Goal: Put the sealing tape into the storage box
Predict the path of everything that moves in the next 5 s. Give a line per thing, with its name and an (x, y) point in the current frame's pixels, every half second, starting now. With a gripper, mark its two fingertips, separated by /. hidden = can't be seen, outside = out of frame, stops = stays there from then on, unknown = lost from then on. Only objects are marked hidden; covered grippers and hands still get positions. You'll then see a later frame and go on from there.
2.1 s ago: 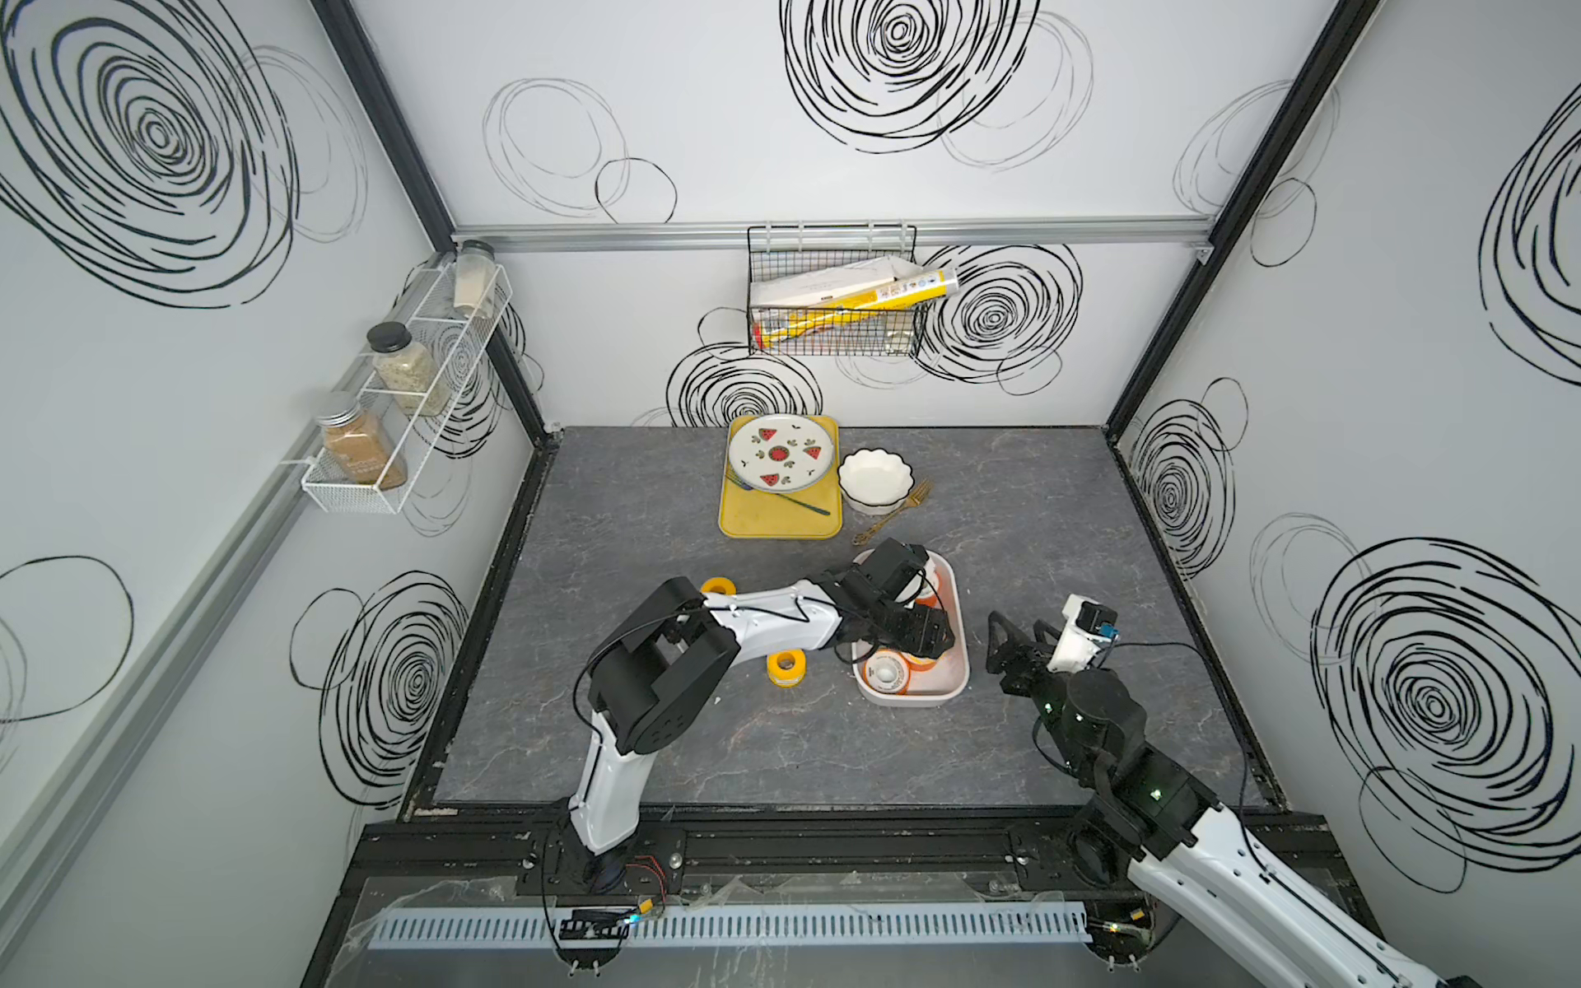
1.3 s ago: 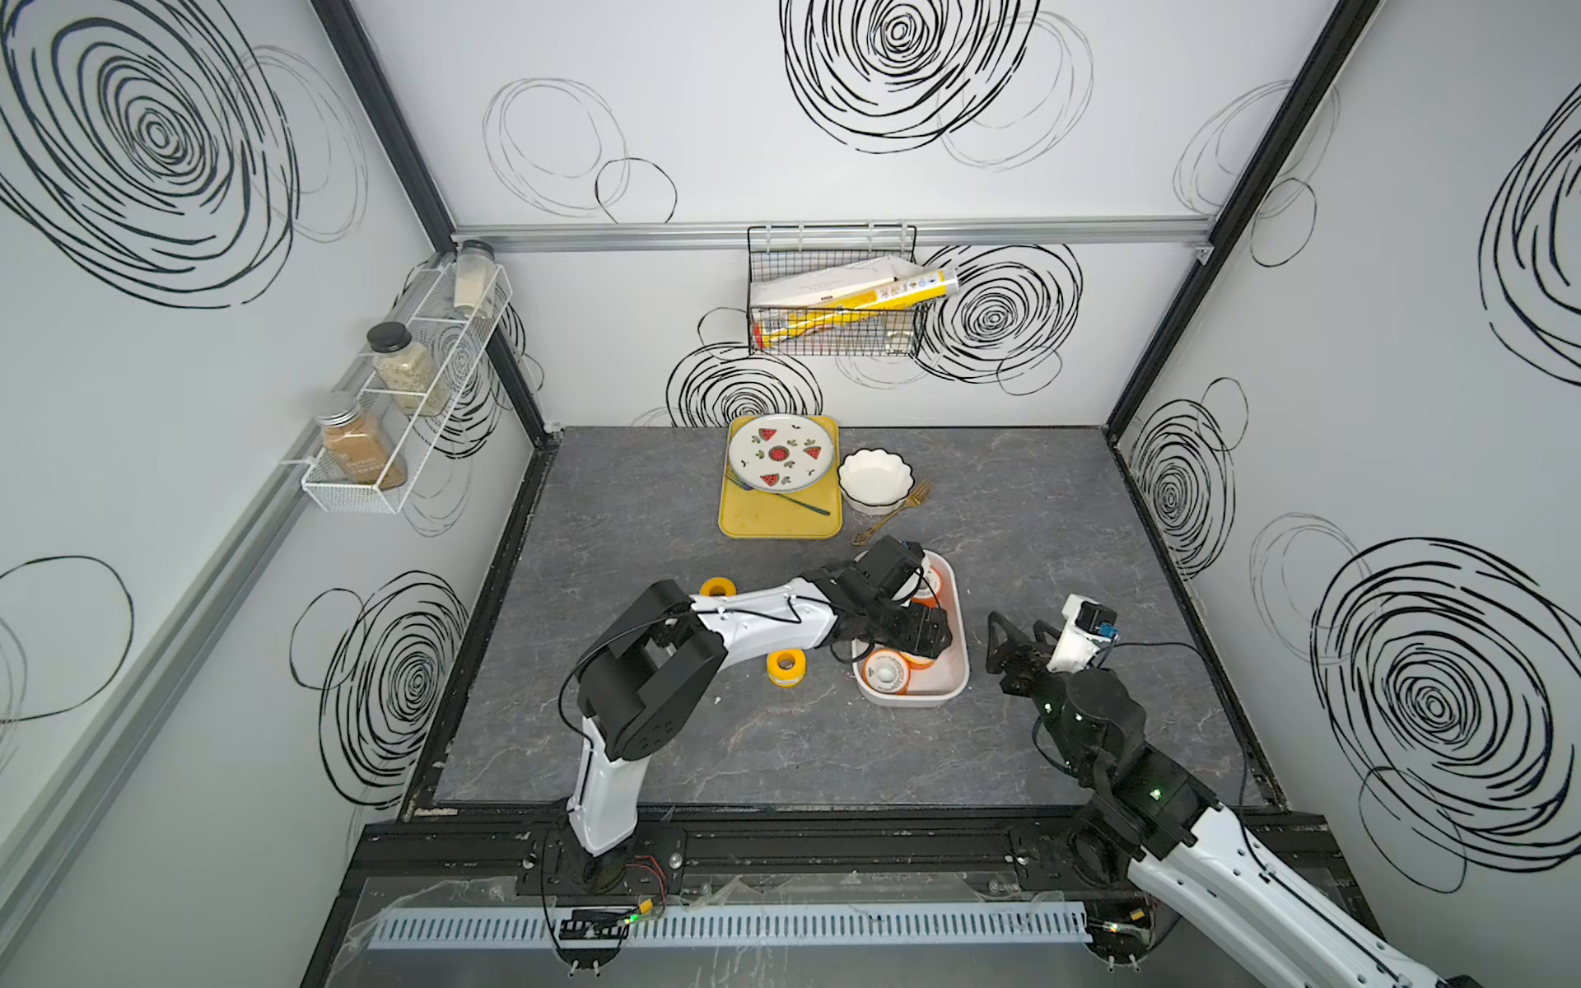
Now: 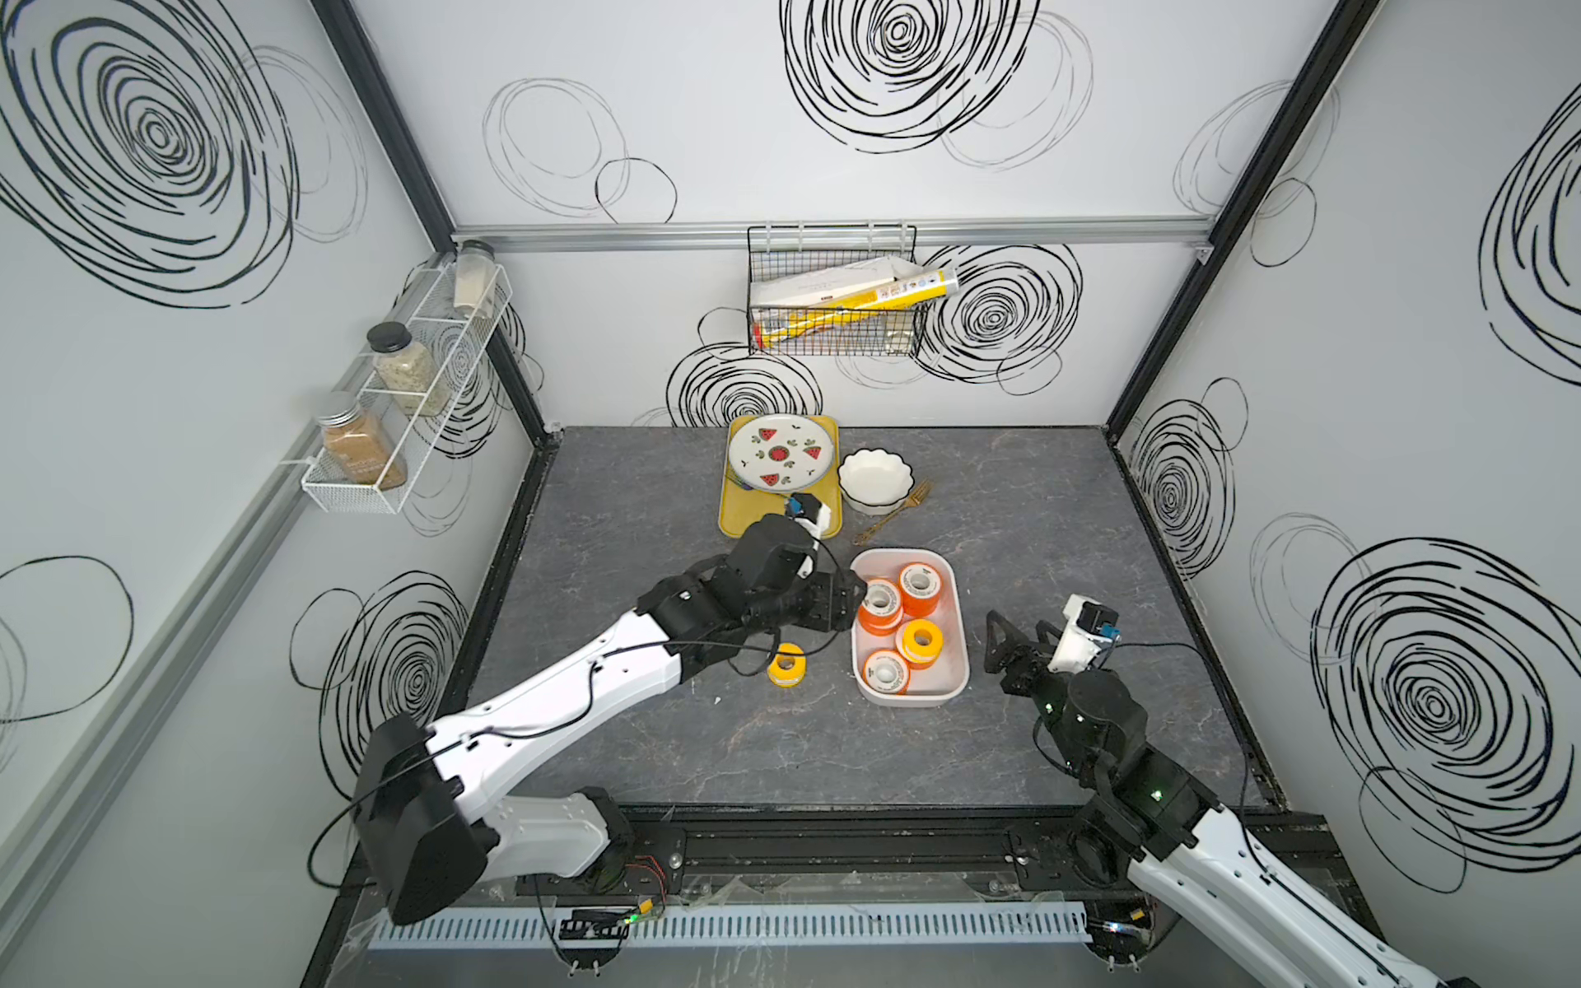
yellow sealing tape roll: (786, 664) (786, 664) (786, 664) (786, 664) (786, 664) hidden hidden hidden hidden (884, 669) (884, 669)
robot's left gripper: (818, 582)/(866, 591) (686, 600)/(740, 601) (670, 602)/(727, 600) (656, 599)/(714, 593) stops
robot's right gripper: (989, 615)/(1036, 624) (962, 615)/(1012, 617) (847, 574)/(894, 556) (767, 626)/(814, 593) (756, 667)/(799, 631) (765, 678)/(797, 648) (769, 672)/(794, 649) (773, 638)/(799, 616) (863, 621)/(891, 605) (875, 659)/(902, 644) (873, 663)/(900, 648)

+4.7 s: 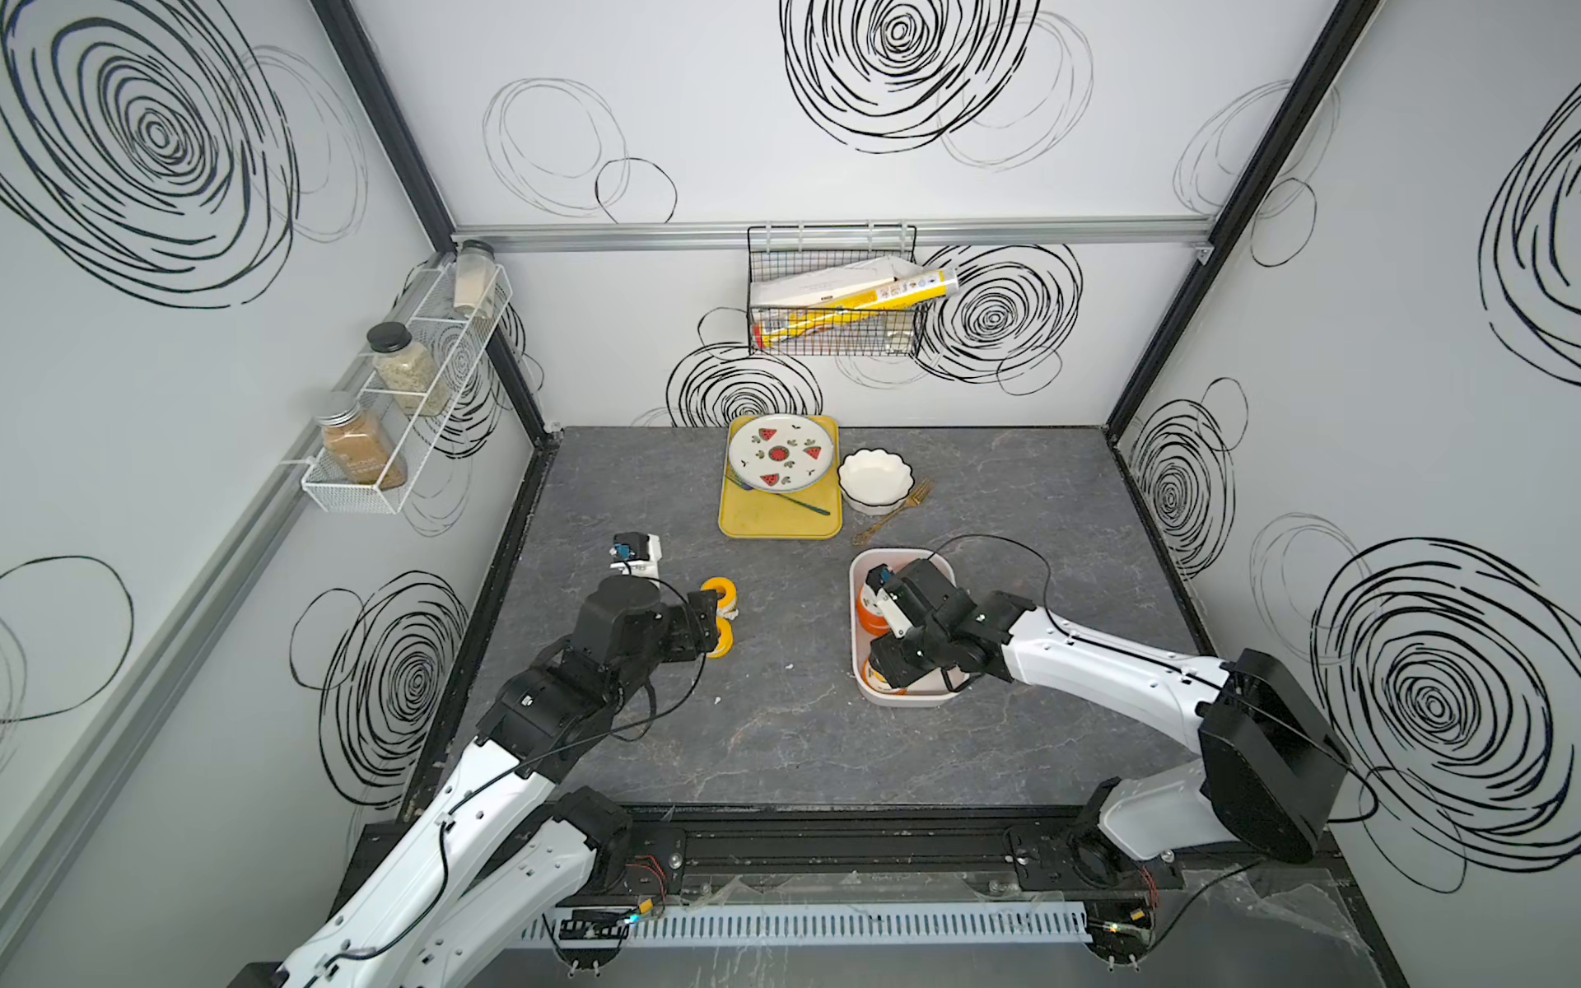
robot's left gripper: (657, 601)/(715, 595) (658, 602)/(716, 596) (659, 602)/(717, 597) (659, 602)/(717, 597) (659, 602)/(717, 597) (660, 601)/(717, 596) (659, 601)/(718, 596) (675, 624)/(736, 609) (682, 644)/(742, 625) (688, 655)/(742, 640) (689, 647)/(733, 635)
robot's right gripper: (873, 662)/(900, 646) (872, 665)/(902, 648) (870, 668)/(906, 648) (872, 659)/(904, 641) (890, 655)/(910, 645) (898, 645)/(915, 638) (955, 622)/(982, 619) (986, 621)/(1025, 624) stops

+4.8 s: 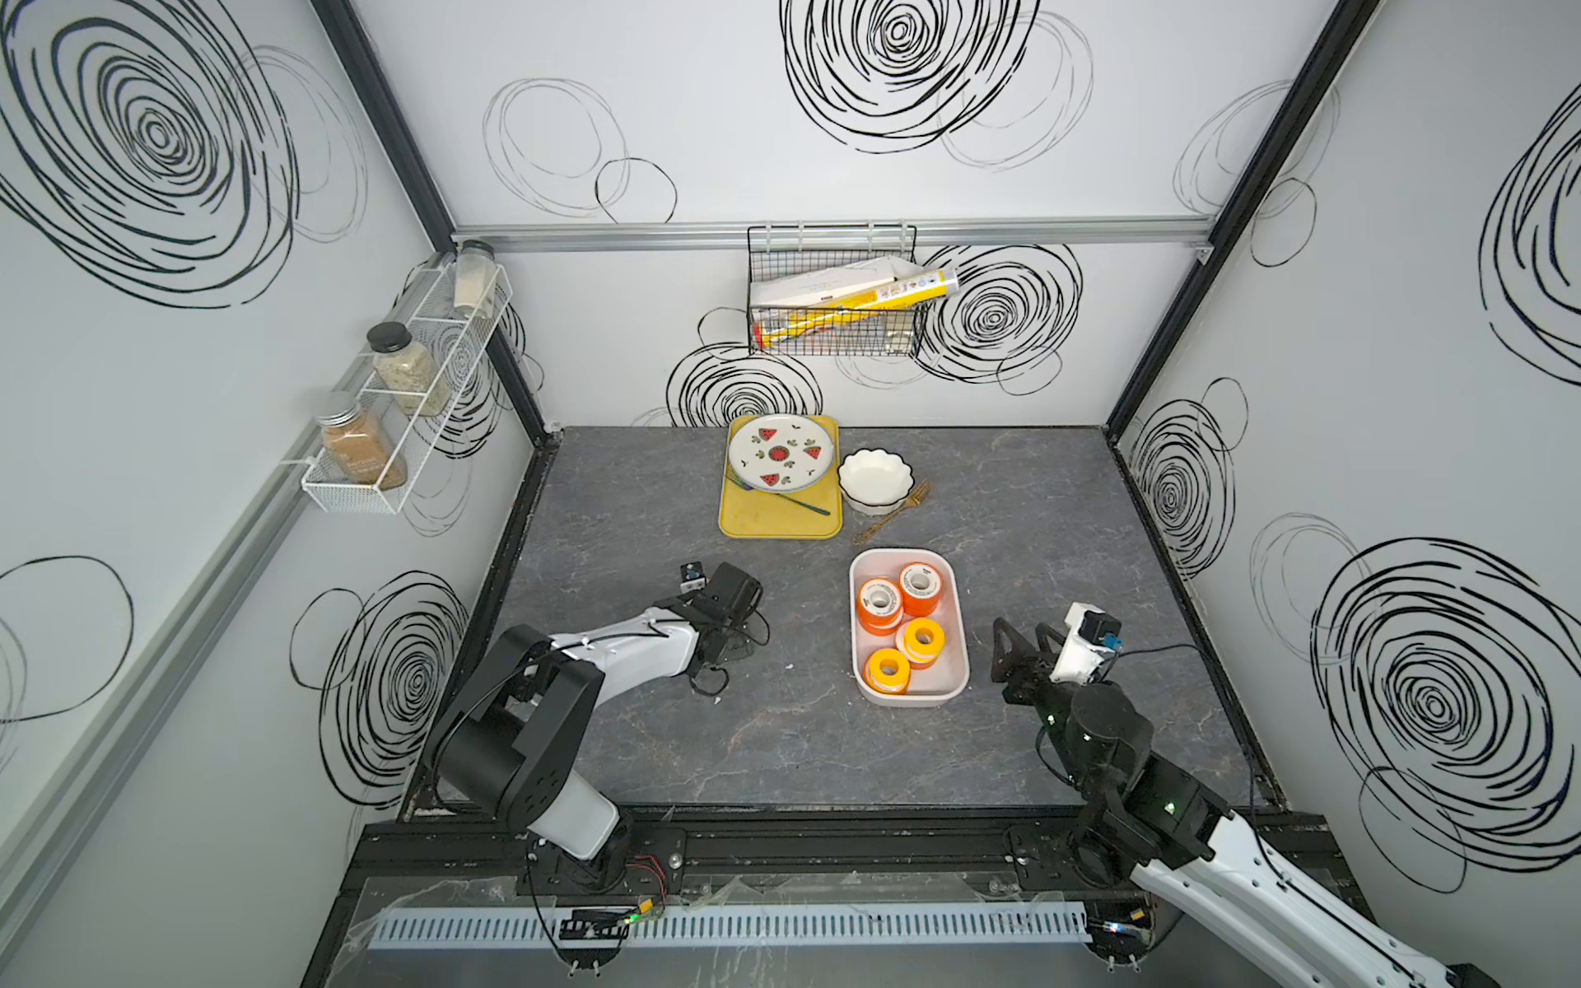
robot's left gripper: (686, 652)/(734, 638) (690, 642)/(732, 631) (693, 638)/(727, 629) (717, 620)/(752, 613) (811, 573)/(847, 572) (888, 568)/(923, 573) (907, 566)/(941, 572) (905, 566)/(948, 574) (901, 560)/(952, 570) (858, 506)/(919, 512) (725, 562)/(787, 562)

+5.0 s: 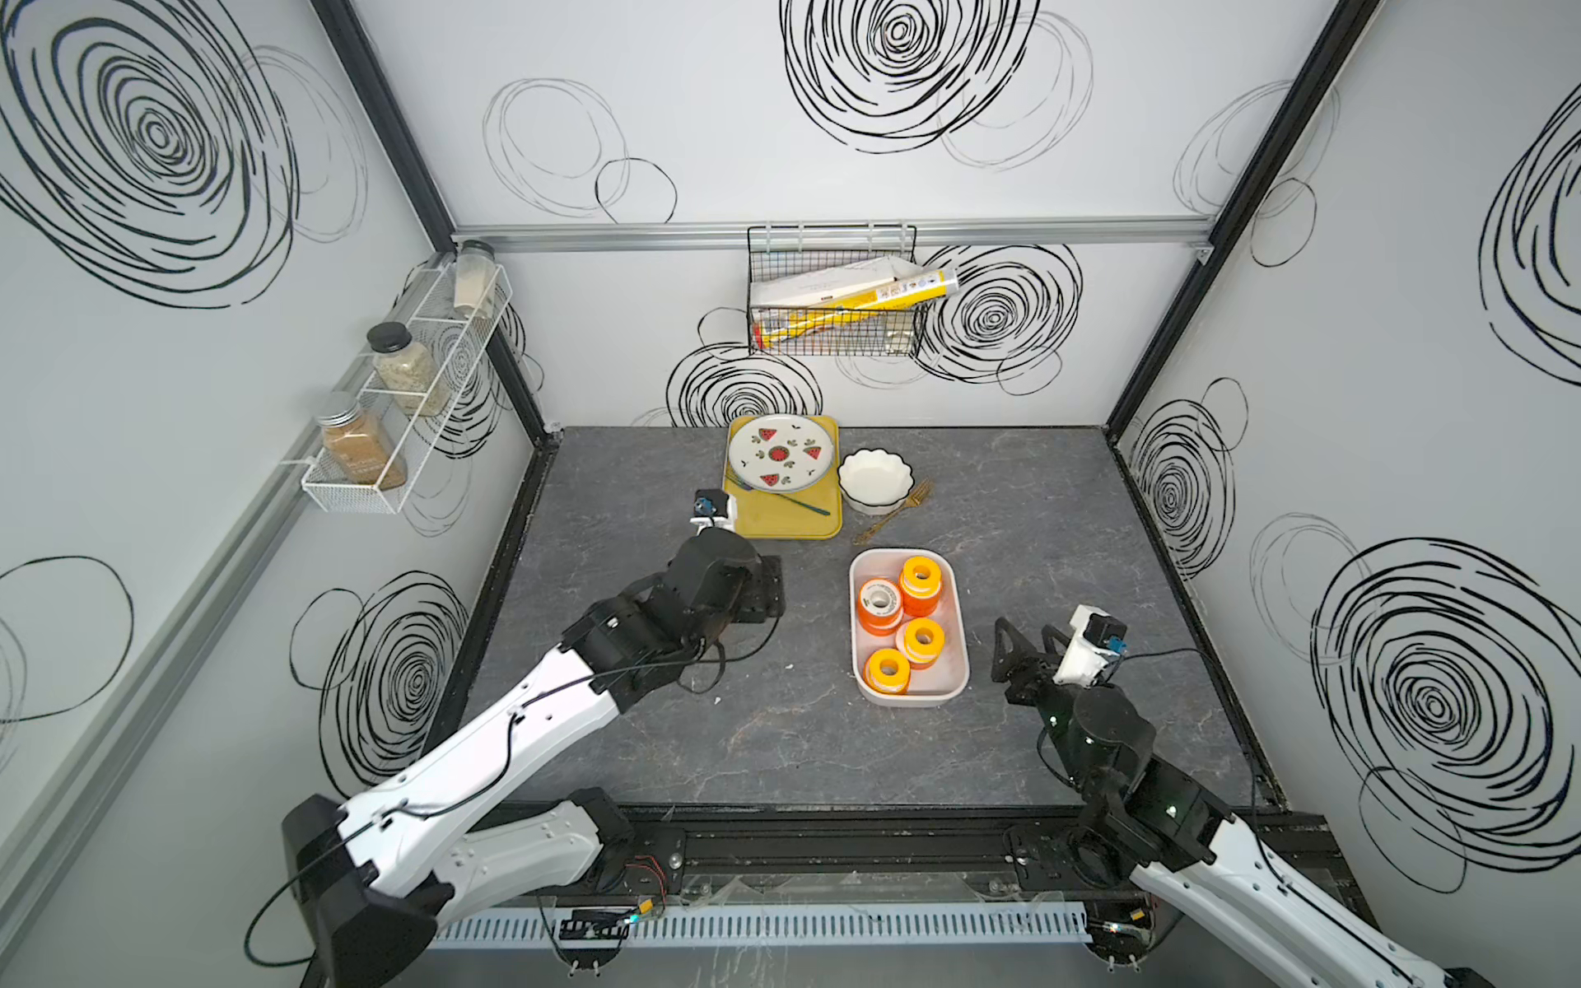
yellow sealing tape roll: hidden (719, 595) (719, 595) (719, 595) hidden hidden hidden hidden hidden hidden (880, 593)
robot's left gripper: (717, 565)/(780, 565) (653, 597)/(718, 591) stops
robot's right gripper: (997, 621)/(1042, 628) (970, 625)/(1020, 626) (835, 574)/(882, 555) (724, 578)/(766, 549) (690, 598)/(729, 564) (702, 603)/(733, 575) (704, 595)/(726, 575) (709, 559)/(734, 539) (791, 519)/(819, 503) (859, 547)/(888, 533) (870, 584)/(898, 571)

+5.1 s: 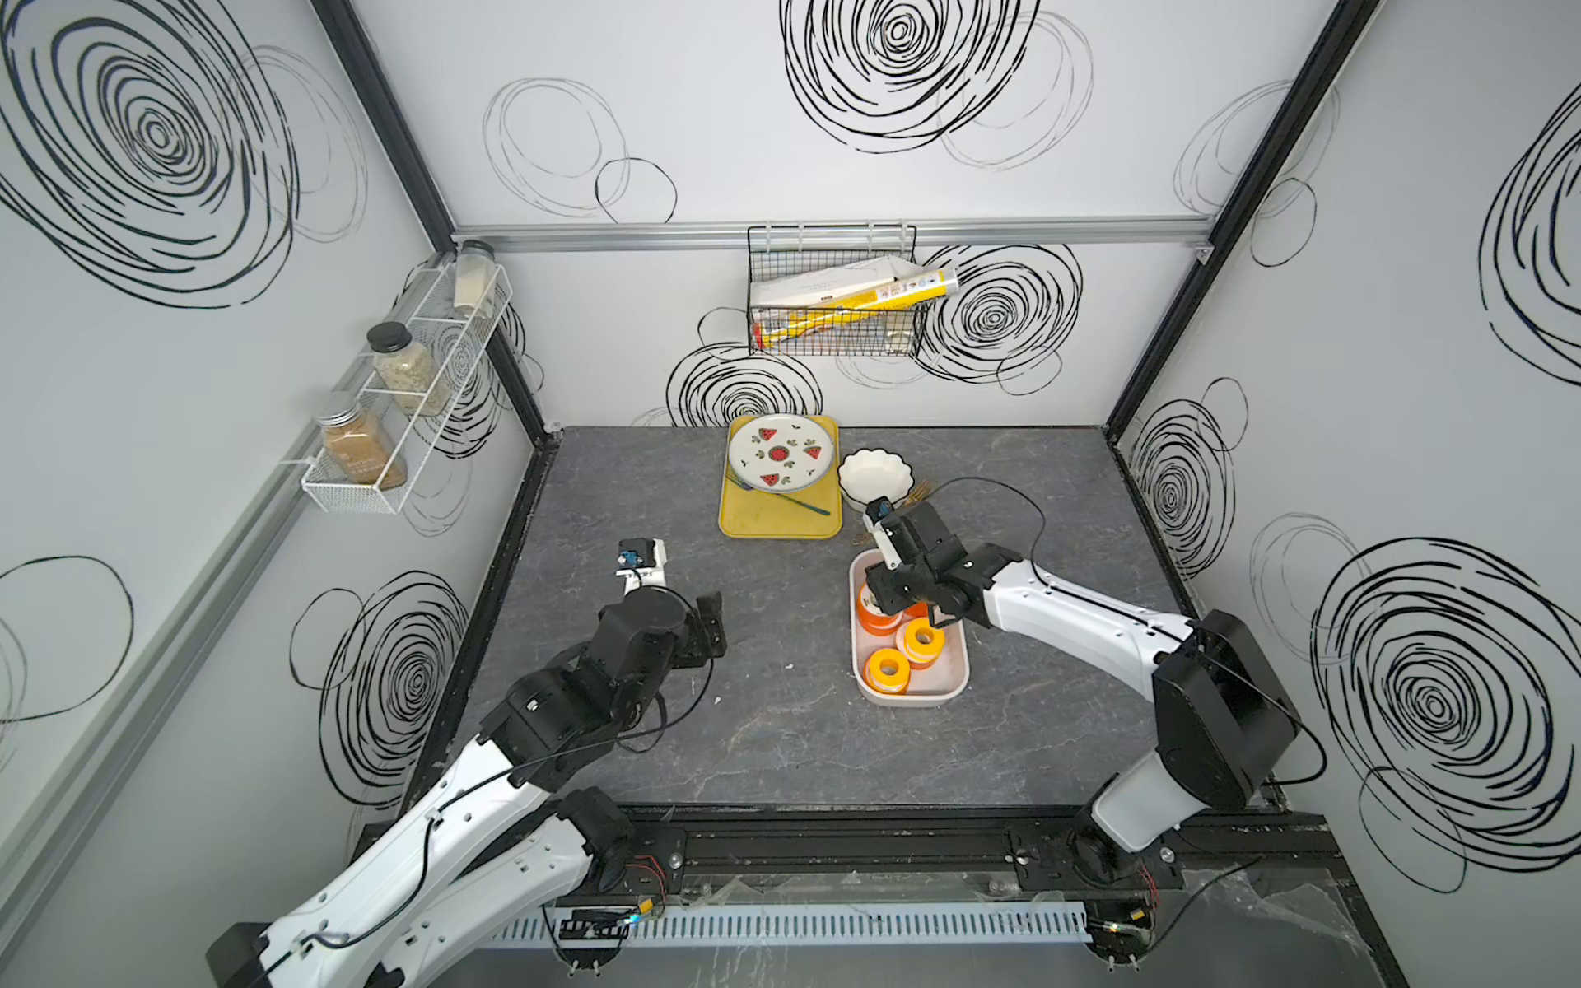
robot's left gripper: (652, 603)/(718, 597) (654, 603)/(720, 598) (654, 603)/(720, 598) (654, 603)/(720, 598) (653, 603)/(719, 598) (663, 566)/(731, 555) (625, 579)/(691, 567) (593, 571)/(652, 557) (605, 568)/(666, 560) stops
robot's right gripper: (871, 580)/(899, 568) (868, 586)/(895, 574) (863, 589)/(896, 574) (862, 590)/(896, 574) (885, 553)/(927, 538) (982, 549)/(1055, 552) (1052, 579)/(1122, 601) (1069, 569)/(1134, 598) (1042, 563)/(1108, 578) stops

